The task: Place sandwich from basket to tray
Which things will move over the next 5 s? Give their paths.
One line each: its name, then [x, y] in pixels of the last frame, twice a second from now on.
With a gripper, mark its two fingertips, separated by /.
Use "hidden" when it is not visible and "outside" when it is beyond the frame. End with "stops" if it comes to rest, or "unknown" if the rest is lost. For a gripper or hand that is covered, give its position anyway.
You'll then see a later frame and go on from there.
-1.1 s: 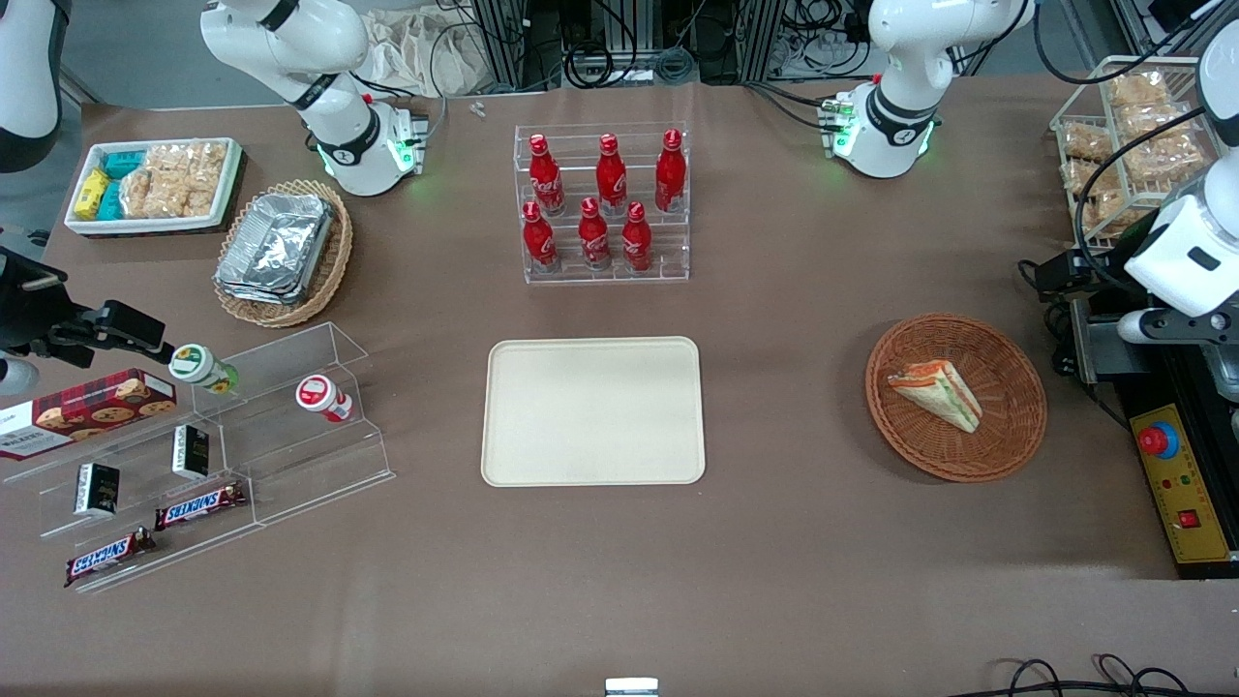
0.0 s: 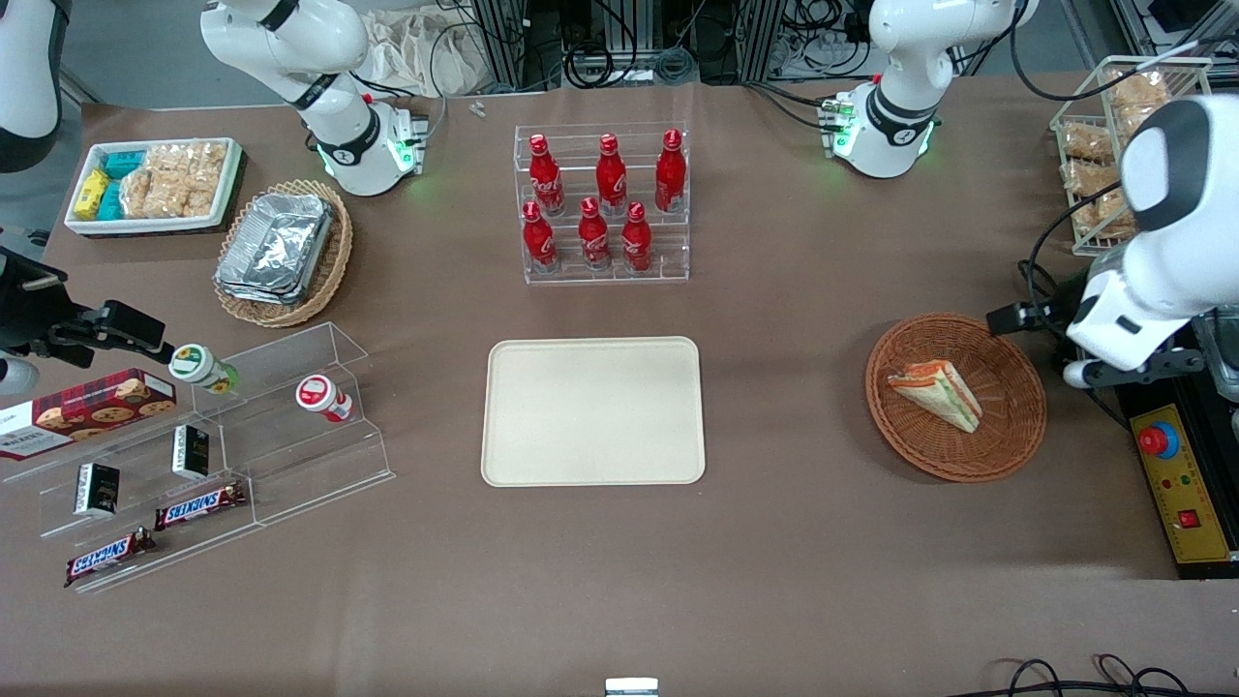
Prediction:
triangular sandwich: [937, 393] [937, 393] [937, 393] [937, 393] [941, 384] [949, 370] [896, 350] [767, 359] [705, 376] [681, 392] [675, 398]
gripper: [991, 333]/[1056, 323] [954, 371]/[1002, 348] [938, 389]/[979, 361] [931, 403]/[966, 373] [934, 401]/[951, 384] [963, 383]/[973, 373] [889, 357]/[904, 351] [757, 347]/[771, 346] [698, 364]/[709, 365] [679, 384]/[689, 386] [661, 392]/[688, 394]

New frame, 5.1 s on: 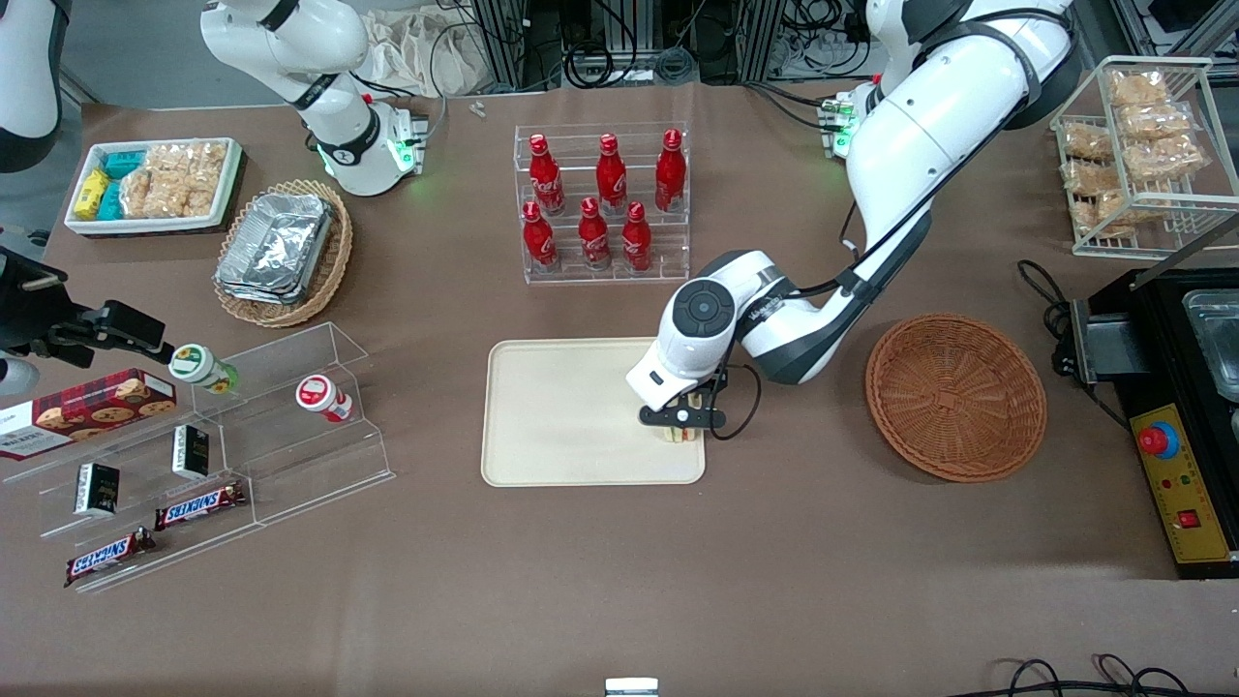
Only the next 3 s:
gripper: [659, 394]/[693, 396] [714, 389]/[771, 381] [766, 358]/[828, 342] [828, 376]/[894, 360] [885, 379]/[956, 370] [969, 368]/[1046, 367] [1017, 358]/[1096, 362]

